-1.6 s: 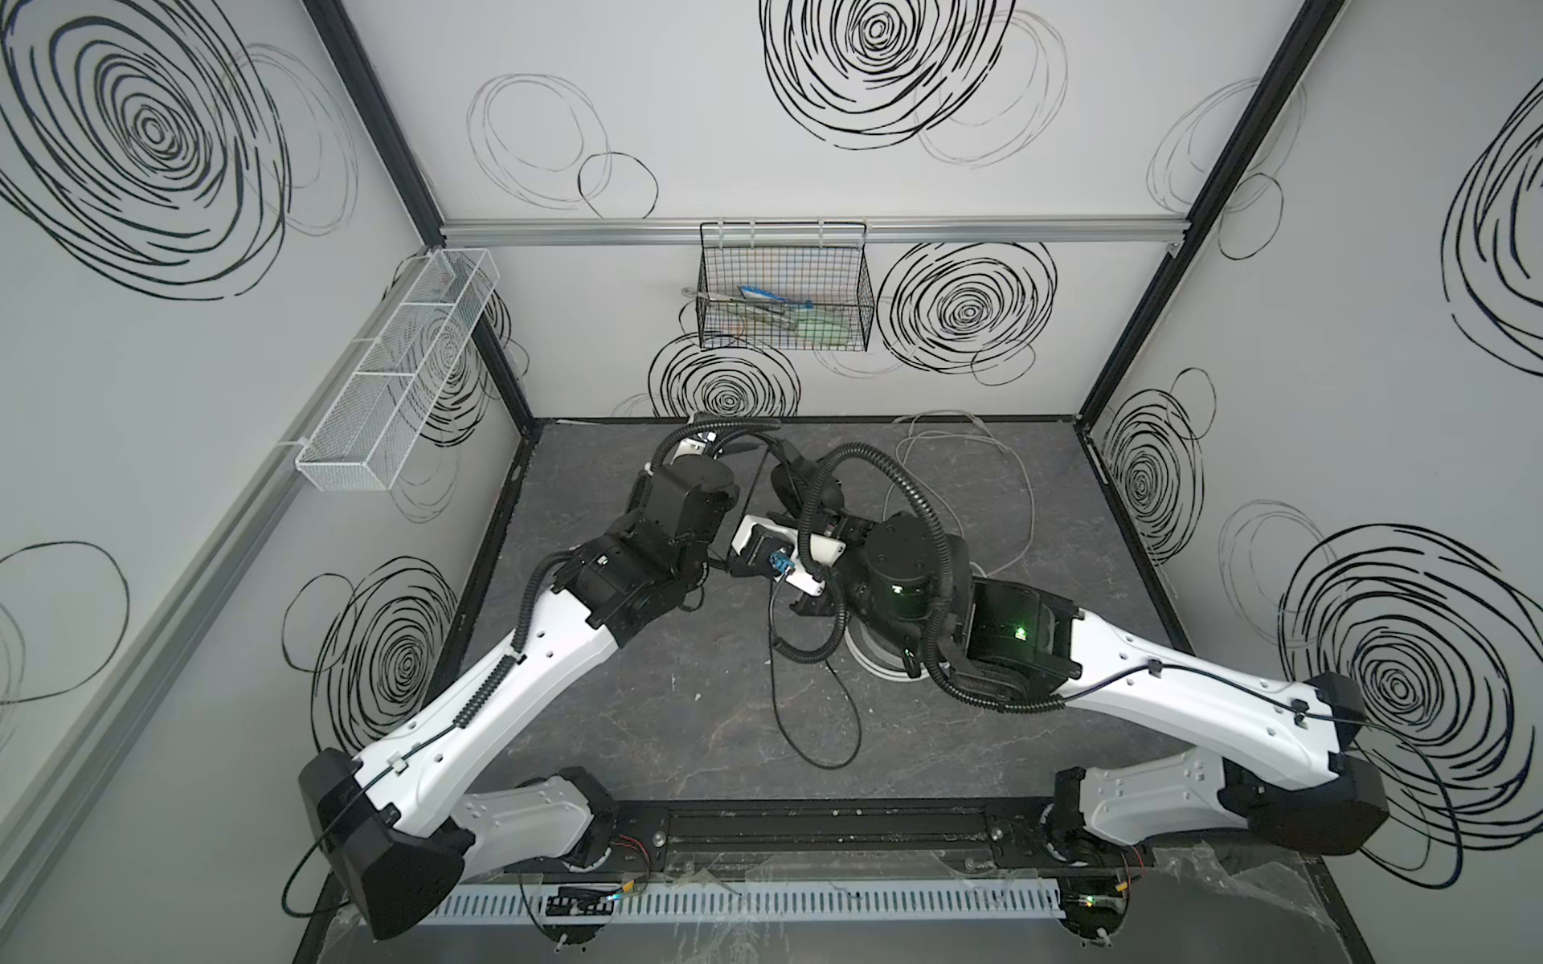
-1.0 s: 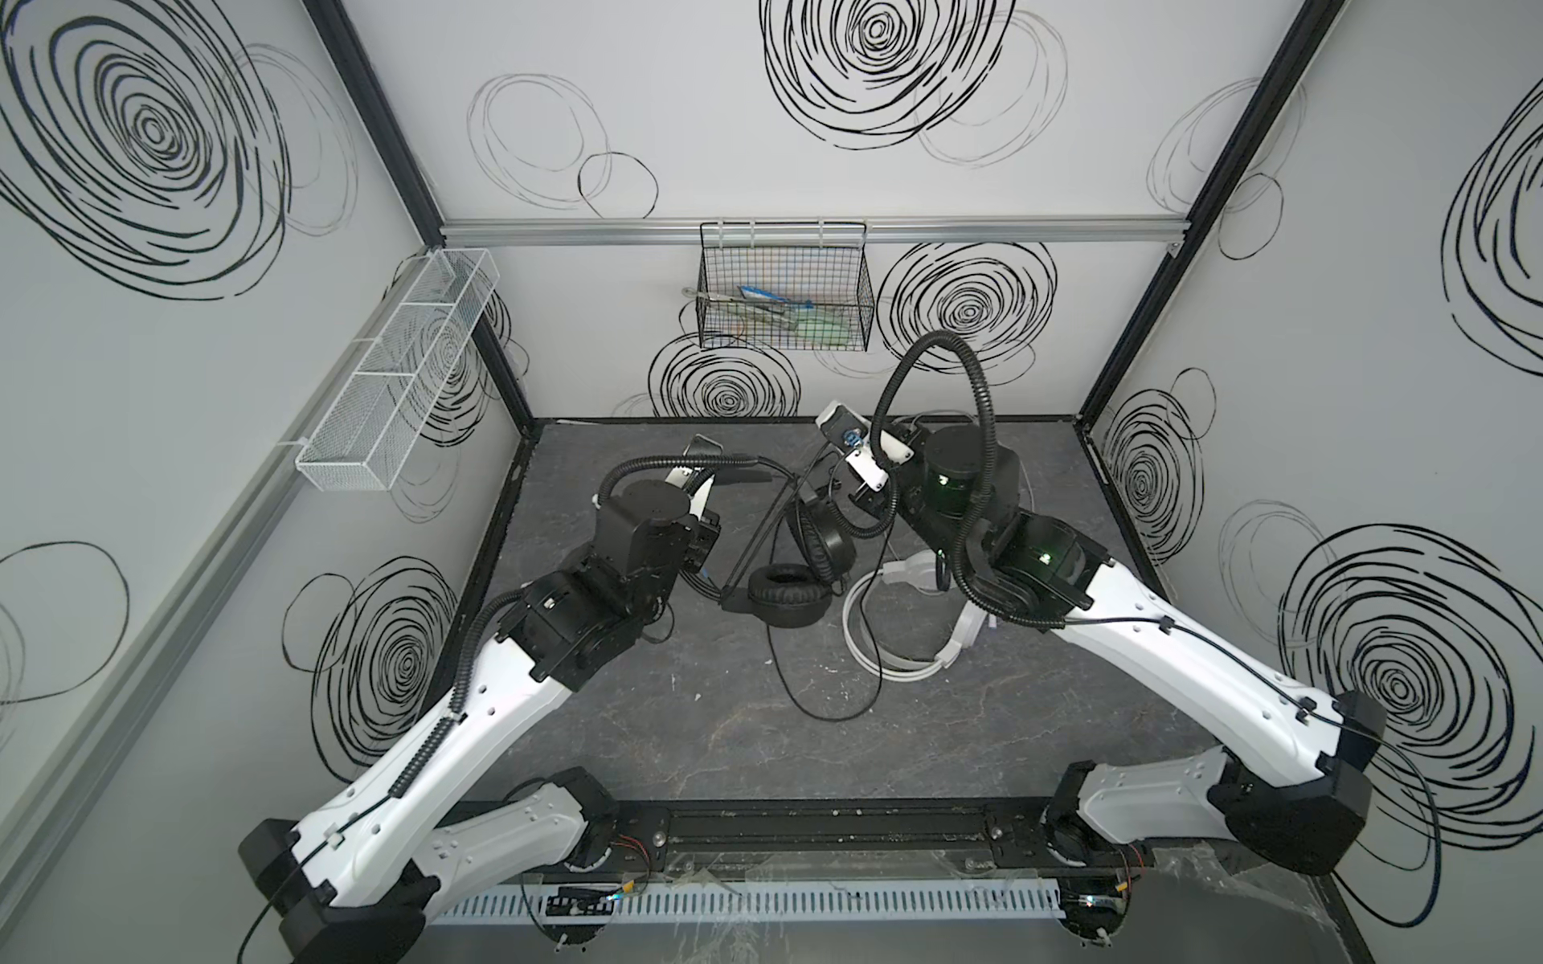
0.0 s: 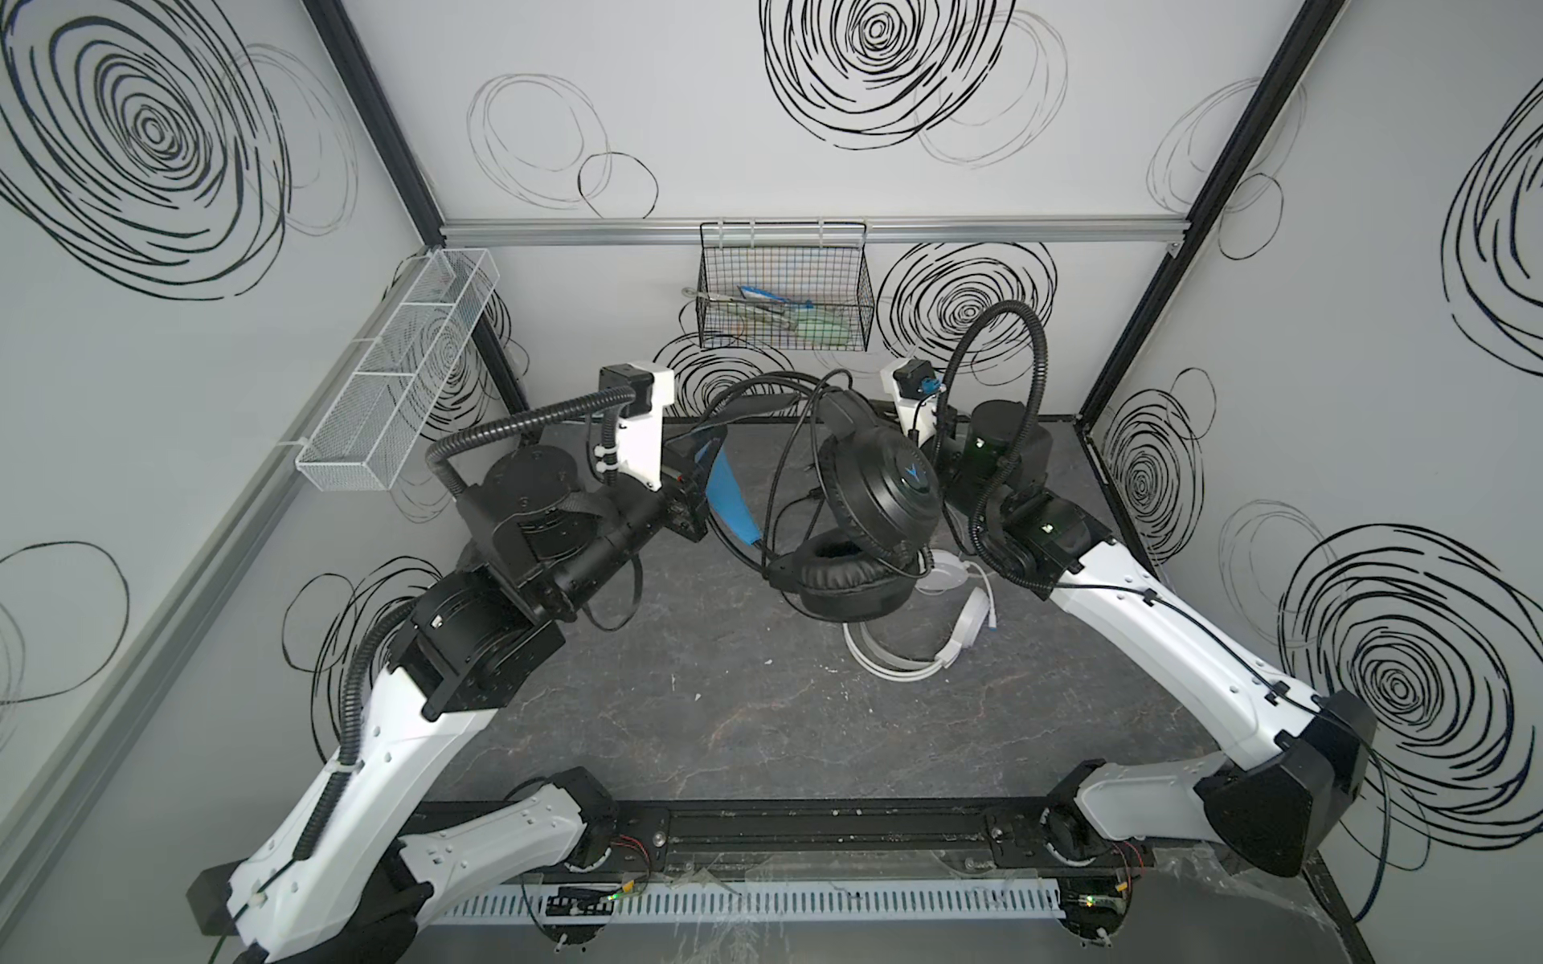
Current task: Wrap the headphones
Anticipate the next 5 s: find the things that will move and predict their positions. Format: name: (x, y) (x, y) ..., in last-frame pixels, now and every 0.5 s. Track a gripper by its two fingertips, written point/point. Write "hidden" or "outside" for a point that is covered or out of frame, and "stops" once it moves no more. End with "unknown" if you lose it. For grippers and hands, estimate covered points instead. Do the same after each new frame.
black and blue headphones: (825, 499) (804, 404) (783, 309) (750, 288) (719, 374) (759, 481) (785, 567) (793, 591) (800, 587) (809, 538) (813, 501)
robot's left gripper: (722, 426)/(725, 427) (717, 358)/(720, 358) (665, 297)/(669, 297) (630, 312)/(634, 310) (598, 375)/(602, 374) (648, 444)/(651, 444) (700, 494)/(703, 496) (714, 513)/(716, 515) (718, 508)/(721, 510) (707, 462)/(711, 463) (699, 429)/(703, 431)
robot's right gripper: (854, 415)/(869, 404) (810, 471)/(817, 465) (799, 515)/(803, 511) (764, 569)/(765, 567) (761, 599)/(763, 595) (785, 499)/(789, 490) (816, 449)/(823, 436) (875, 404)/(886, 394) (921, 392)/(943, 380) (908, 462)/(950, 428) (859, 511)/(888, 473)

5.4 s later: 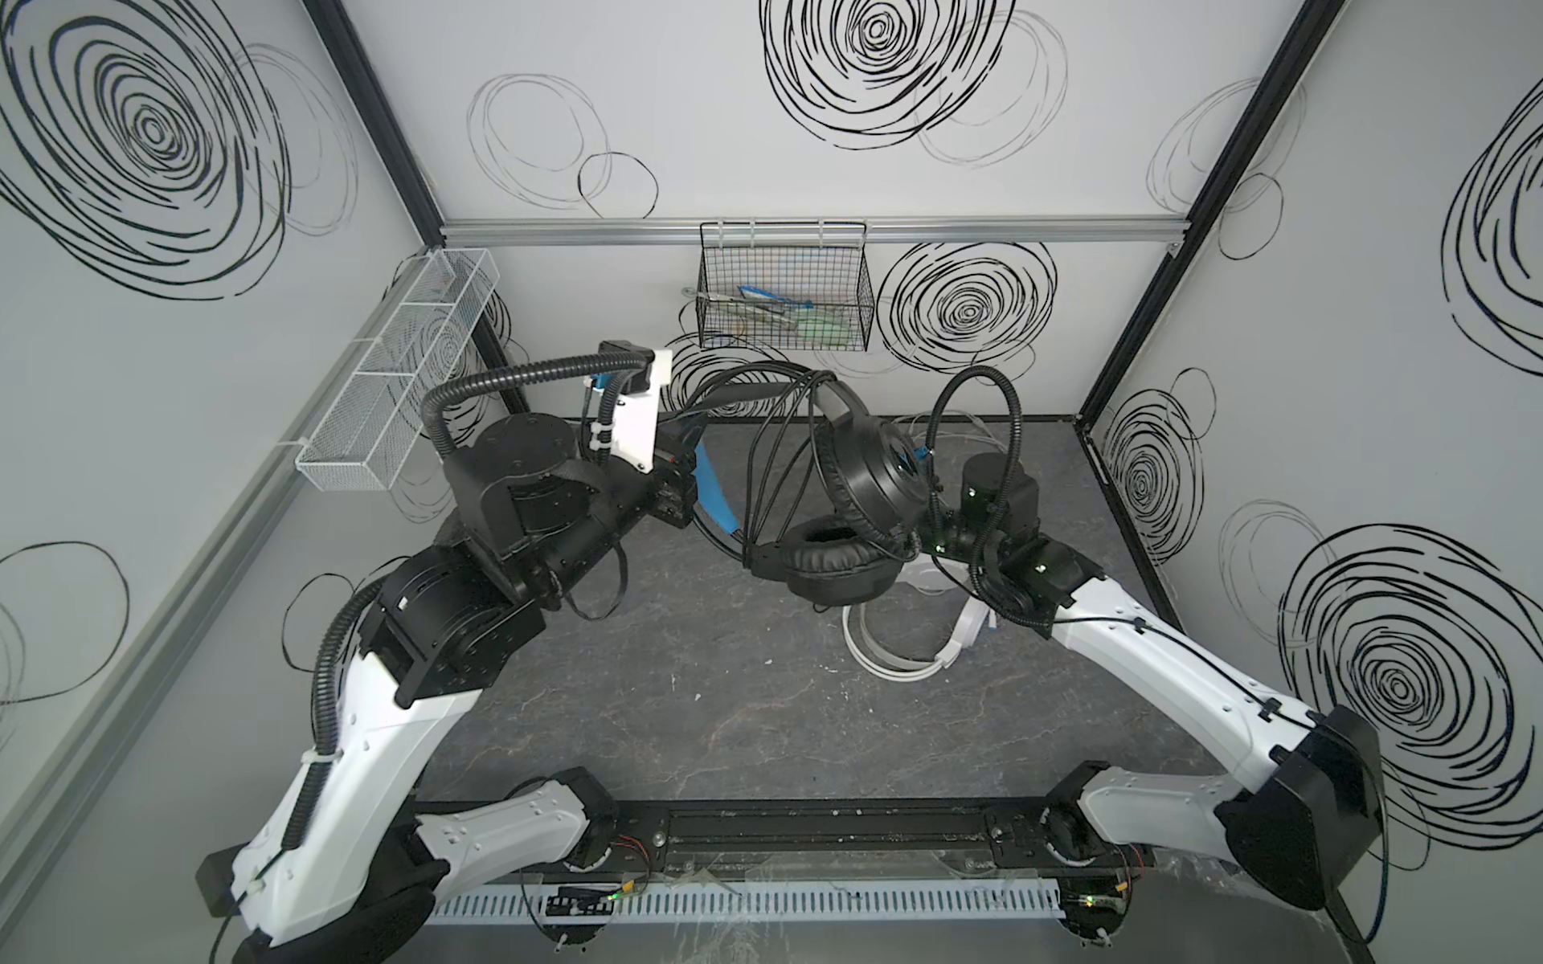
black and blue headphones: (813, 487) (773, 416) (751, 366) (744, 383) (739, 435) (763, 490) (773, 507) (784, 523) (788, 518) (801, 518) (835, 592)
robot's left gripper: (702, 414)/(705, 415) (672, 391)/(675, 392) (651, 366)/(654, 365) (636, 387)/(639, 385) (627, 435)/(630, 434) (672, 461)/(674, 461) (659, 465)/(662, 466) (684, 477)/(687, 478) (702, 477)/(705, 478) (726, 477)/(729, 478) (768, 516)/(771, 518)
robot's right gripper: (819, 526)/(840, 491) (811, 544)/(815, 536) (797, 562)/(798, 560) (764, 604)/(765, 601) (761, 598)/(762, 595) (786, 507)/(787, 504) (797, 485)/(798, 482) (819, 457)/(820, 454) (829, 445)/(831, 442) (840, 442)/(845, 435) (872, 419)/(878, 413)

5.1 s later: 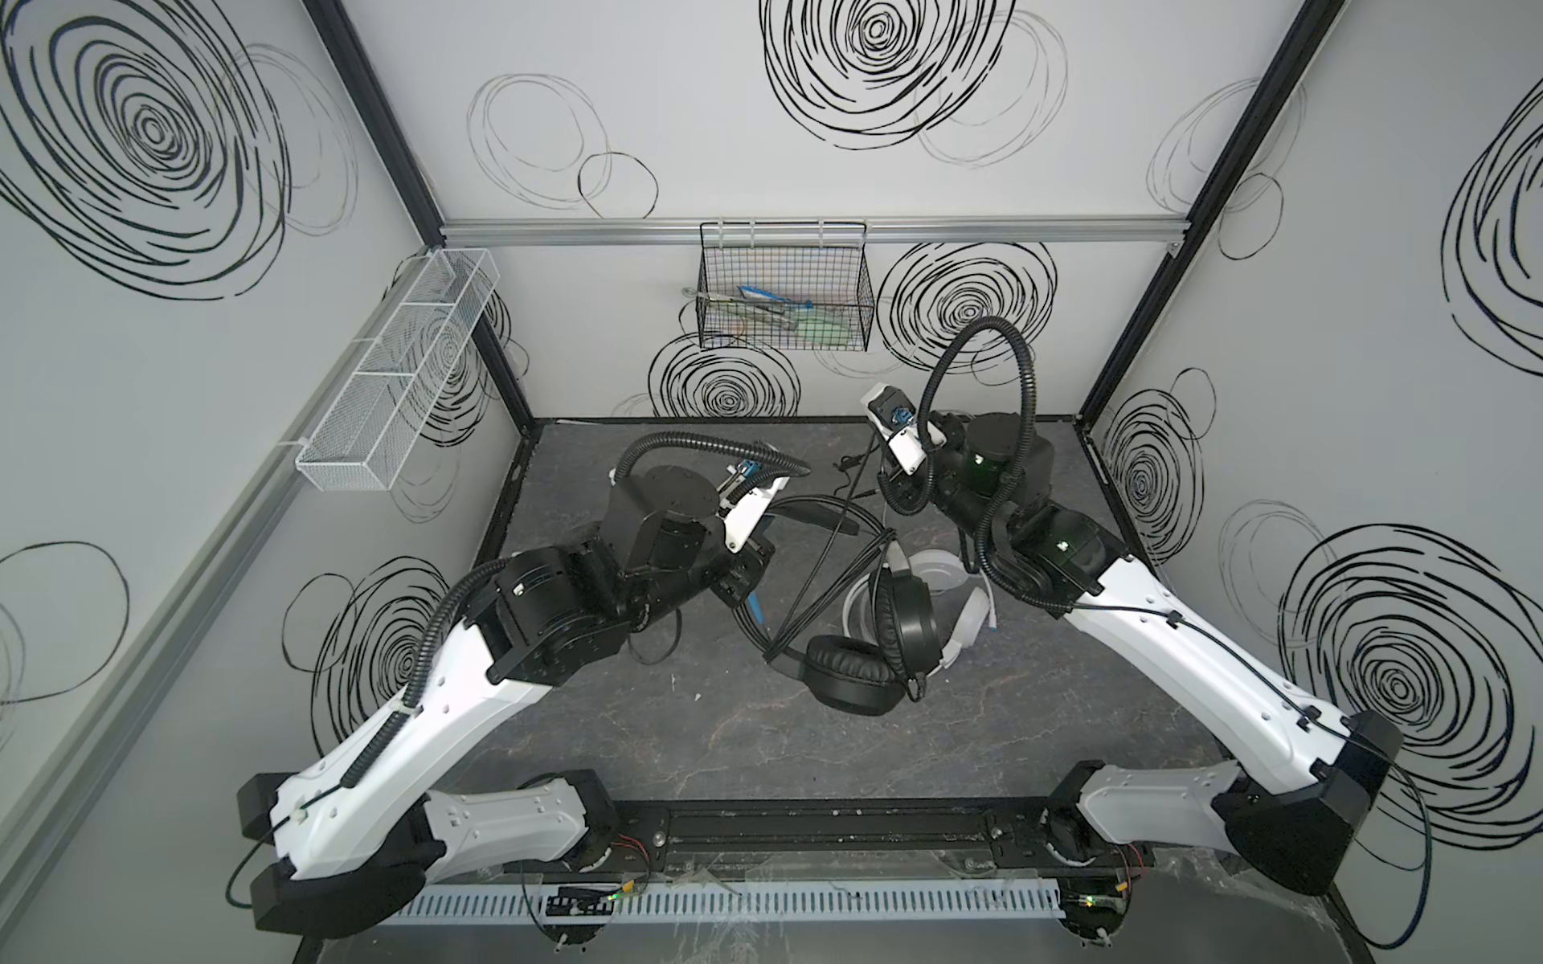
black and blue headphones: (841, 607) (829, 599) (831, 592) (851, 546) (868, 506) (882, 470) (866, 440) (842, 409) (814, 384) (786, 404) (769, 451)
robot's left gripper: (769, 517)/(772, 520) (747, 508)/(750, 511) (745, 509)/(748, 511) (746, 454)/(749, 456) (765, 428)/(768, 430) (769, 410)/(772, 411) (751, 396)/(754, 397) (736, 383)/(739, 384) (710, 373)/(713, 373) (690, 401)/(693, 400) (672, 448)/(675, 447)
robot's right gripper: (873, 422)/(880, 415) (914, 414)/(922, 409) (936, 405)/(946, 400) (908, 423)/(920, 417) (872, 440)/(883, 433) (851, 462)/(866, 448) (846, 483)/(861, 467) (846, 493)/(854, 485) (837, 505)/(839, 501) (793, 566)/(795, 561) (780, 554)/(783, 548)

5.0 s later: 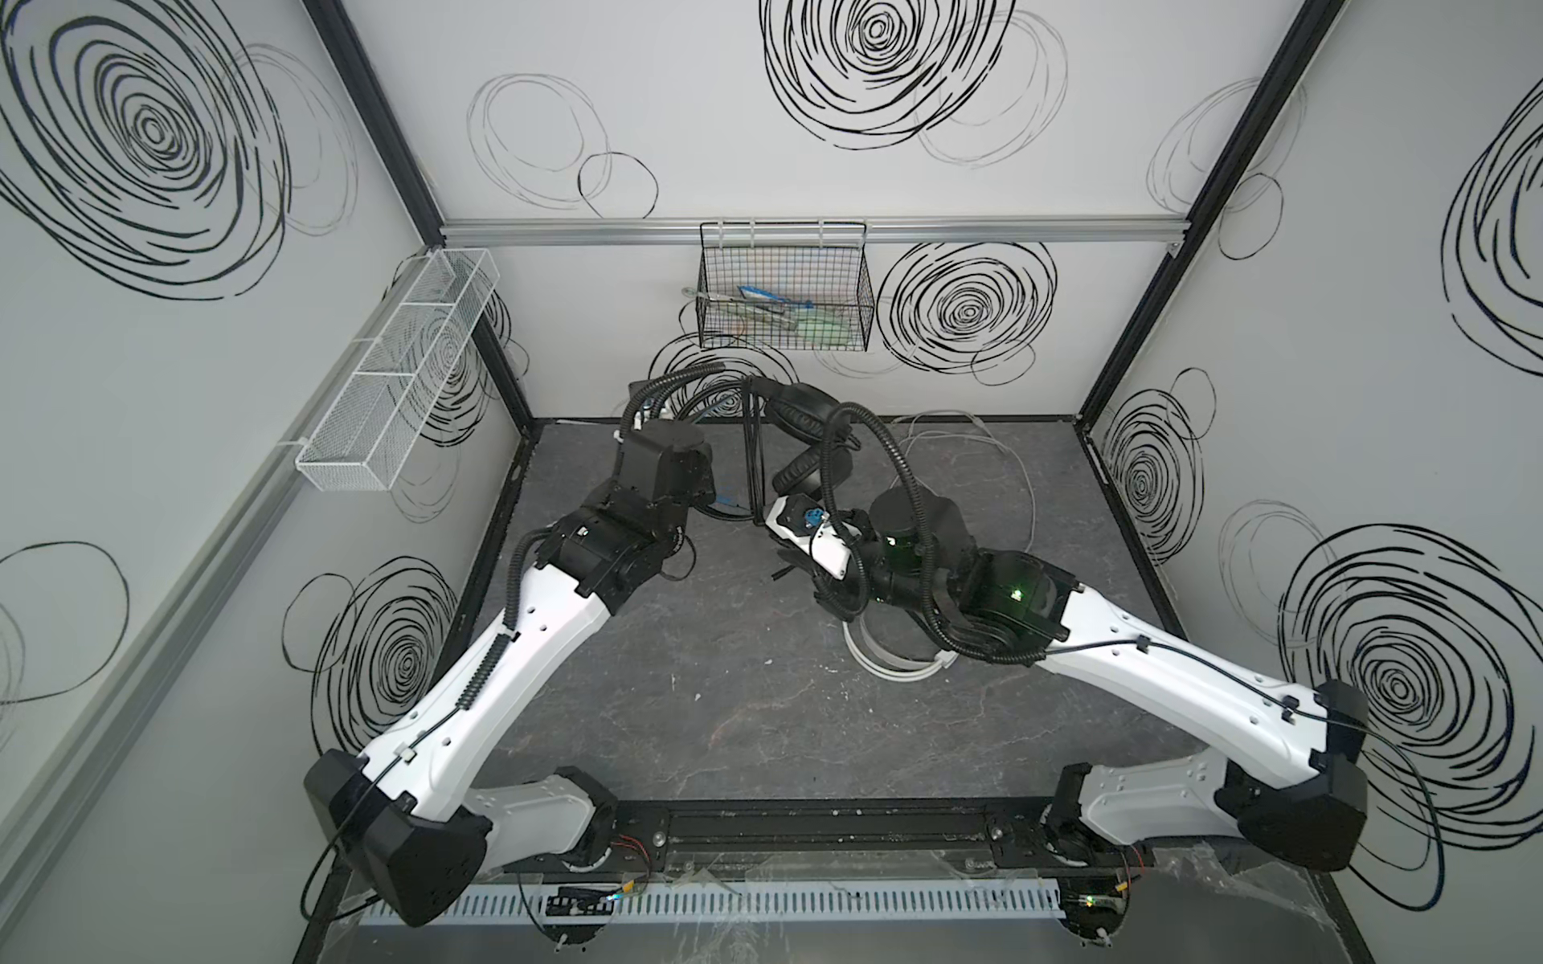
black and blue headphones: (769, 451) (776, 489) (780, 525) (785, 552) (790, 584) (788, 595) (785, 603) (781, 627) stops
robot's left gripper: (672, 448)/(675, 447) (681, 471)/(684, 471) (704, 511)/(706, 511) (725, 532)/(728, 533) (736, 576)/(739, 576) (736, 597)/(739, 597) (736, 598)/(739, 598) (717, 619)/(720, 619) (712, 630)/(715, 629) stops
robot's right gripper: (780, 554)/(783, 548) (776, 542)/(778, 536) (788, 553)/(790, 546) (810, 560)/(815, 553) (814, 578)/(827, 562) (800, 591)/(822, 568) (799, 592)/(824, 567) (797, 577)/(825, 545) (810, 562)/(845, 529) (828, 563)/(870, 530) (793, 591)/(814, 570)

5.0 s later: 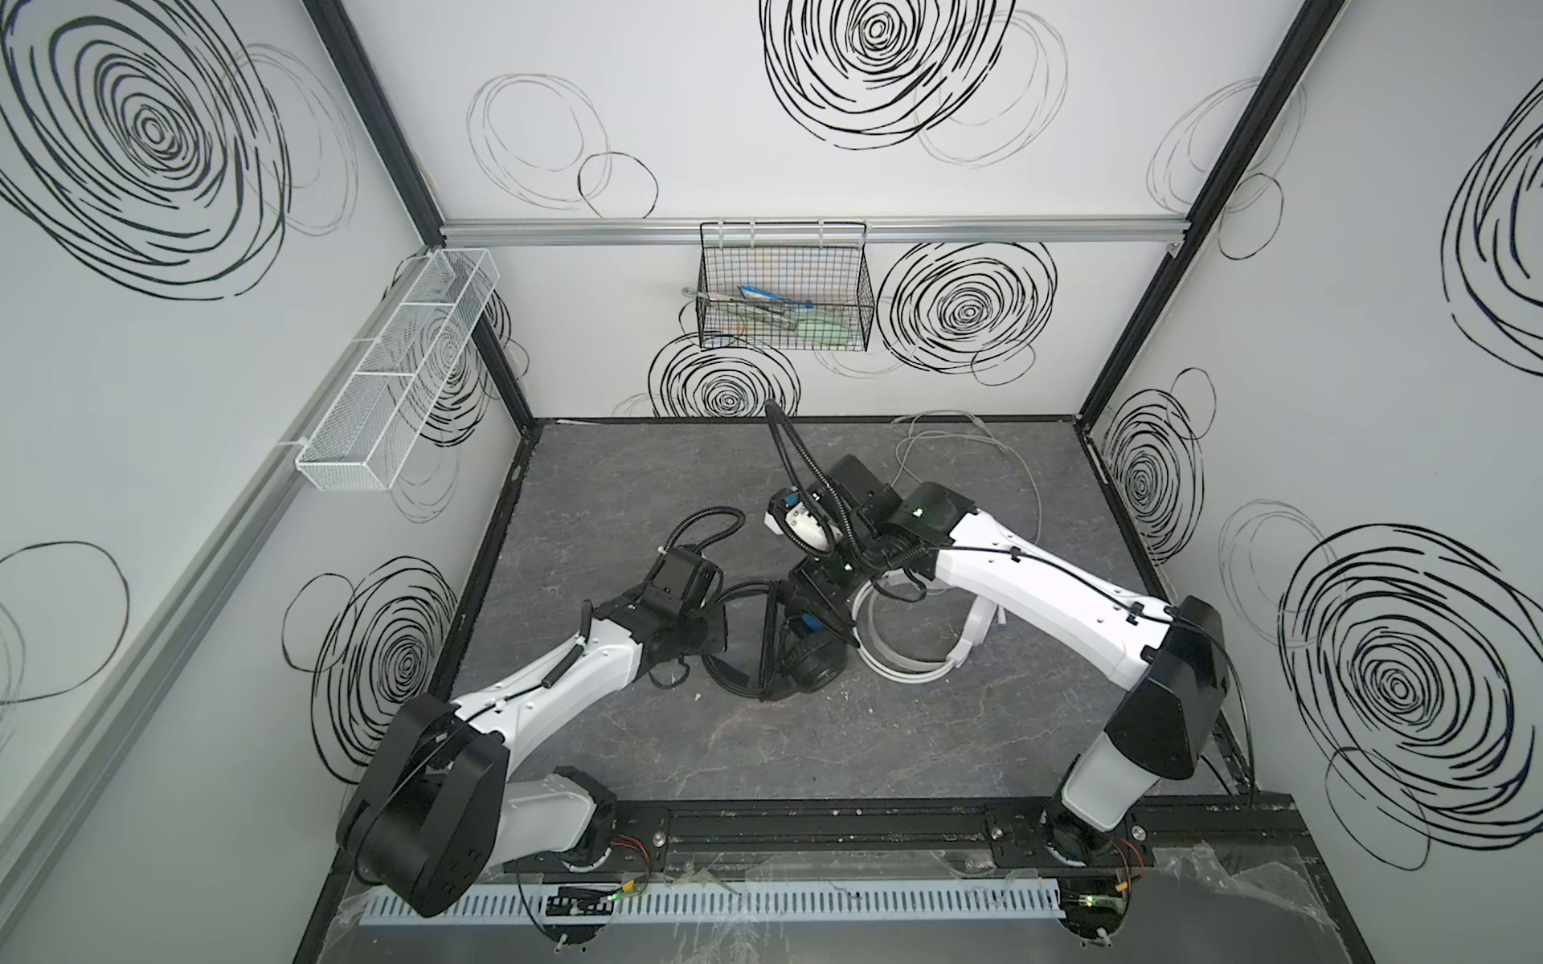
black and blue headphones: (779, 639) (779, 639) (779, 639) (774, 635) (770, 639) (769, 641) (769, 641) (769, 641) (763, 635) (755, 627) (731, 558)
robot's left gripper: (712, 630)/(714, 630) (712, 629)/(715, 629) (713, 630)/(716, 629) (712, 627)/(715, 627) (706, 635)/(709, 635) (706, 635)/(709, 635) (706, 635)/(709, 635) (706, 635)/(709, 635) (704, 633)/(706, 632) (694, 628)/(696, 628) (673, 566)/(676, 565)
robot's right gripper: (790, 598)/(811, 577) (789, 646)/(804, 630) (790, 628)/(799, 620) (791, 630)/(804, 618) (785, 620)/(798, 607) (773, 628)/(782, 619) (772, 637)/(779, 629) (767, 642)/(777, 632) (769, 641)/(784, 625) (767, 609)/(788, 587) (789, 542)/(831, 510)

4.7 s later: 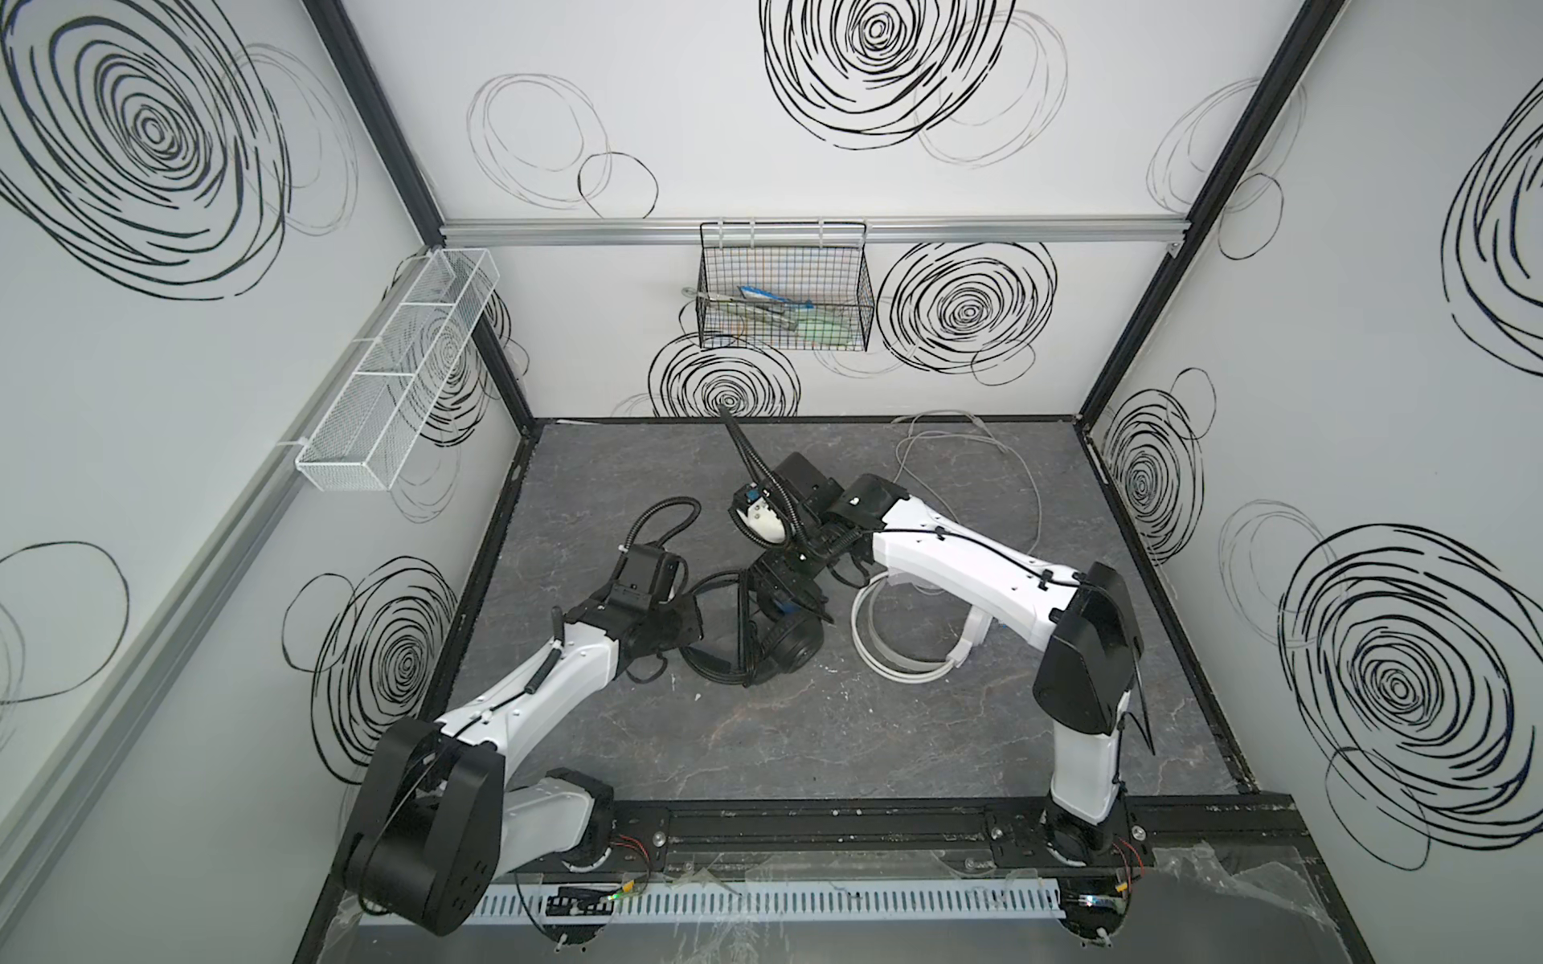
black and blue headphones: (752, 624) (721, 525) (710, 484) (700, 471) stops
white headphones: (926, 617) (926, 617) (926, 617) (926, 617) (926, 617) (926, 617) (926, 617) (909, 619) (854, 605) (827, 600) (813, 600)
robot's left gripper: (689, 624)/(691, 623) (665, 535)/(667, 534) (661, 481)/(663, 481) (645, 480)/(669, 473) (607, 476)/(657, 461) (748, 558)/(802, 559) (831, 630)/(883, 643) (836, 631)/(852, 635) (790, 571)/(799, 571) (746, 580)/(799, 587) (736, 596)/(783, 600)
robot's right gripper: (761, 587)/(789, 560) (802, 548)/(848, 516) (819, 536)/(868, 509) (820, 525)/(869, 498) (822, 523)/(872, 496) (914, 537)/(972, 534) (938, 574)/(992, 585) (921, 590)/(972, 603) (869, 612)/(918, 615) (847, 609)/(892, 608) (818, 614)/(860, 605)

